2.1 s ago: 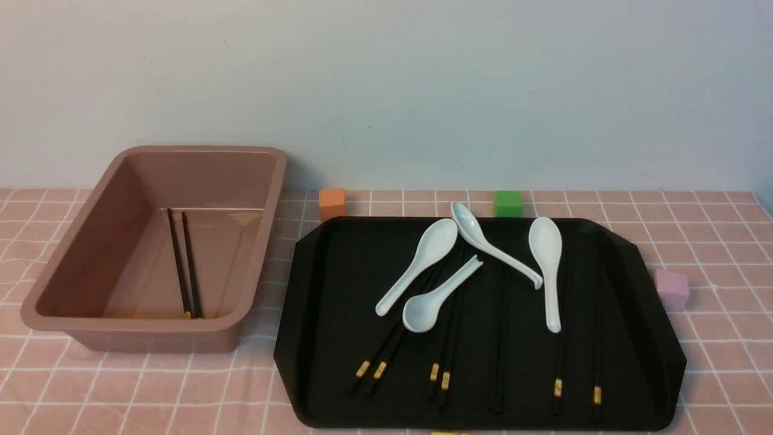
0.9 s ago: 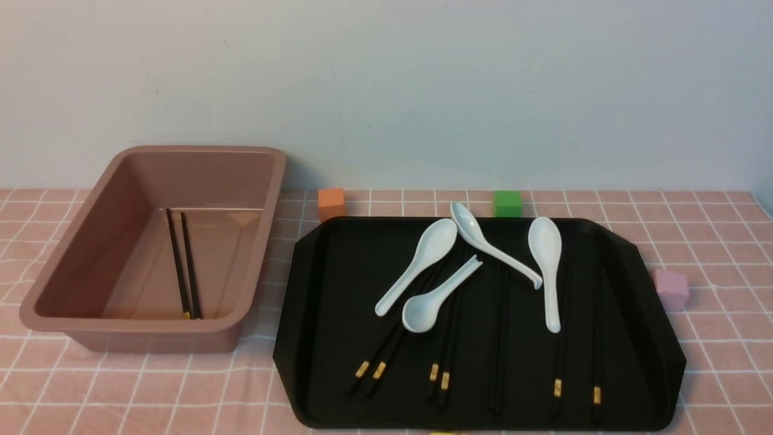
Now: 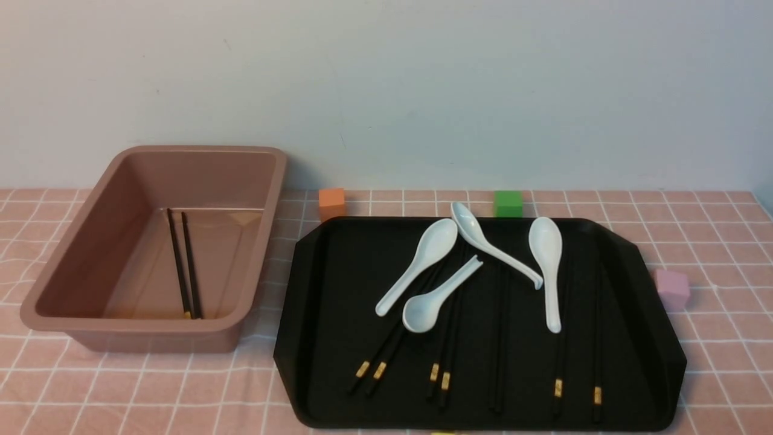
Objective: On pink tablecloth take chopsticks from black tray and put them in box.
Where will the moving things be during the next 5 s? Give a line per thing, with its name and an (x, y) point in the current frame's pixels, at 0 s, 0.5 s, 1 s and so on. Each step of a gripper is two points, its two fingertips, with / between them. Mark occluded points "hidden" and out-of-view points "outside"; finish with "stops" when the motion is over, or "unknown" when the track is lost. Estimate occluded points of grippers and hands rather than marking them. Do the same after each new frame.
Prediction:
black chopstick with gold band: (562, 324) (562, 324) (562, 324) (562, 324) (562, 324) (569, 325) (588, 323) (614, 311) (409, 230) (234, 184) (181, 239)
black chopstick with gold band: (598, 327) (598, 327) (598, 327) (598, 327) (598, 327) (597, 327) (597, 325) (621, 313) (415, 233) (239, 186) (193, 237)
robot's right gripper: outside outside (726, 383)/(727, 383) (573, 359)/(603, 359) (544, 353)/(609, 364) (561, 366)/(607, 371) (581, 367)/(595, 368) (612, 345)/(627, 345) (490, 277)/(505, 278) (202, 226)/(218, 225) (170, 240)/(223, 235)

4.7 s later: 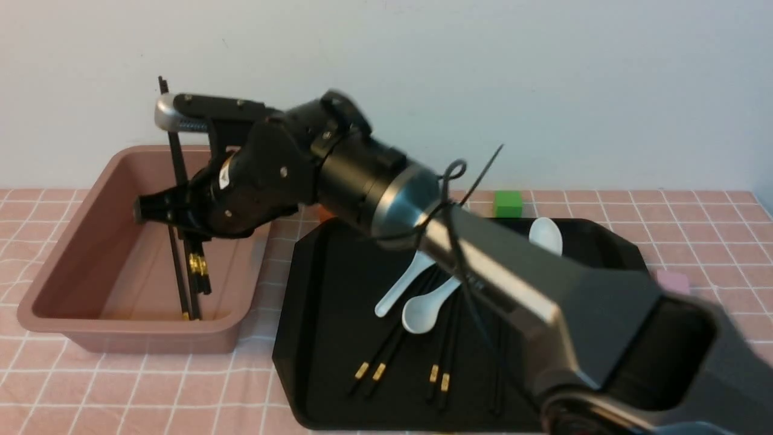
black chopstick with gold band: (181, 185) (181, 274) stops
black chopstick with gold band: (186, 187) (198, 271) stops
robot's right gripper: (182, 229)/(200, 228) (181, 187)/(241, 175) (307, 27)/(307, 27) (459, 242)/(459, 242) (525, 228)/(526, 228) (724, 357)/(725, 357) outside outside stops

